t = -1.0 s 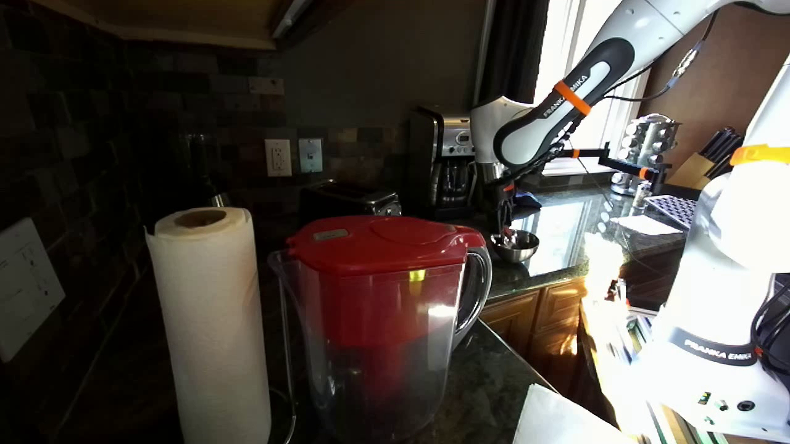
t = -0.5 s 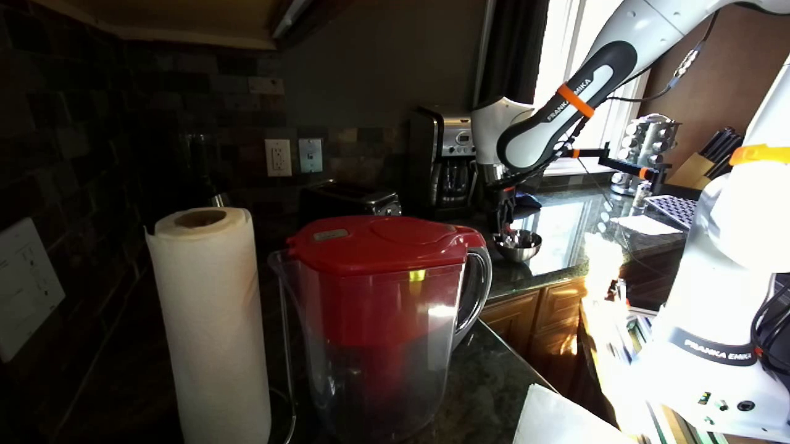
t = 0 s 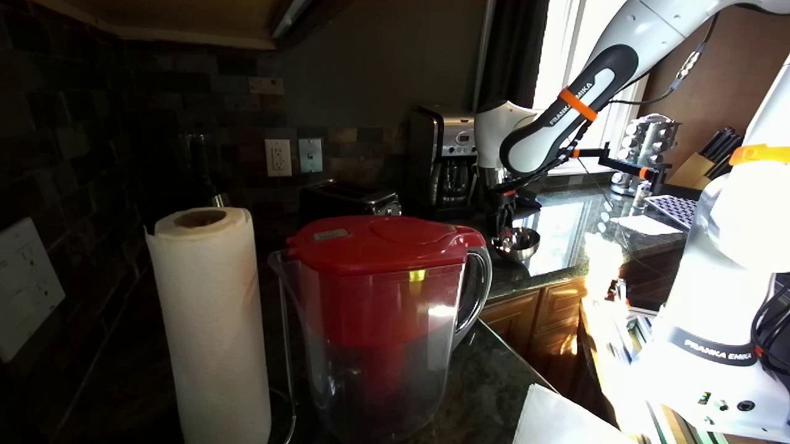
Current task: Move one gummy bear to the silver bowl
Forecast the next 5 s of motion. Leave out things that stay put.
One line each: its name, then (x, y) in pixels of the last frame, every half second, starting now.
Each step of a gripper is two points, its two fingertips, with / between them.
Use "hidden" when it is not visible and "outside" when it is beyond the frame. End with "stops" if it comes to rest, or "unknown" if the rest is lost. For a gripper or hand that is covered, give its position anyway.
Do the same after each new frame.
gripper: (508, 228)/(499, 245) (511, 228)/(502, 246) (506, 226)/(496, 242) (506, 227)/(496, 244) (511, 233)/(504, 251) (508, 234)/(506, 253) (503, 232)/(502, 250) (501, 218)/(495, 232) (513, 208)/(499, 219) (522, 198)/(502, 205) (524, 195)/(503, 202)

